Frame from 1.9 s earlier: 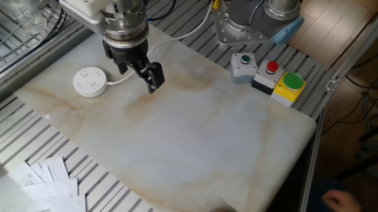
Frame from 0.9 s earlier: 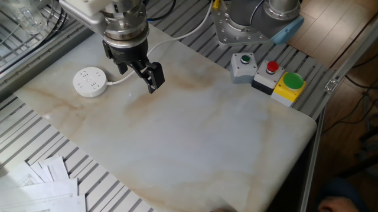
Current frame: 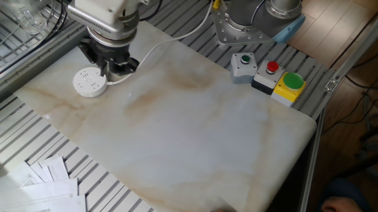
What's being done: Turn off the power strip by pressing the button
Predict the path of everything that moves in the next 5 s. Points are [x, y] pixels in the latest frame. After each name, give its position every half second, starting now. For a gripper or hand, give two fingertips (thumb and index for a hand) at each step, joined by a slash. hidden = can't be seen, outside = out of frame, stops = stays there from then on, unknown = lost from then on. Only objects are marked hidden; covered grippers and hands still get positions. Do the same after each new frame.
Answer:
round white power strip: [90, 82] [90, 82] [90, 82] [90, 82] [90, 82] [90, 82] [90, 82] [90, 82] [99, 84] [134, 106] [145, 113]
hand on the left: outside outside outside outside outside outside [232, 164]/[219, 160] [231, 150]/[219, 144] [231, 147]/[220, 140] [230, 147]/[219, 140] [227, 150]/[215, 142]
hand on the right: [325, 211]/[321, 208] [325, 211]/[321, 208] [325, 211]/[321, 208] [325, 211]/[321, 208] [325, 211]/[321, 208] [325, 211]/[321, 208] [294, 181]/[290, 172] [189, 119]/[185, 105] [144, 102]/[138, 89] [169, 114]/[160, 103] [192, 135]/[185, 138]
gripper: [108, 74]/[108, 74] [97, 71]/[96, 71] [89, 69]/[88, 68] [84, 61]/[84, 61] [92, 55]/[92, 54] [92, 58]/[91, 58] [89, 71]/[89, 71] [87, 64]/[87, 64] [87, 63]/[86, 63] [89, 69]/[89, 69] [112, 82]/[111, 82]

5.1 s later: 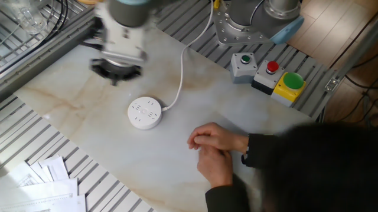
gripper: [115, 83]/[114, 83] [145, 92]/[144, 92] [149, 98]/[149, 97] [141, 108]/[141, 108] [138, 109]/[137, 109] [142, 107]/[142, 107] [141, 108]/[141, 108] [143, 108]/[143, 108] [145, 108]/[144, 108] [143, 103]/[143, 103] [138, 91]/[138, 91]

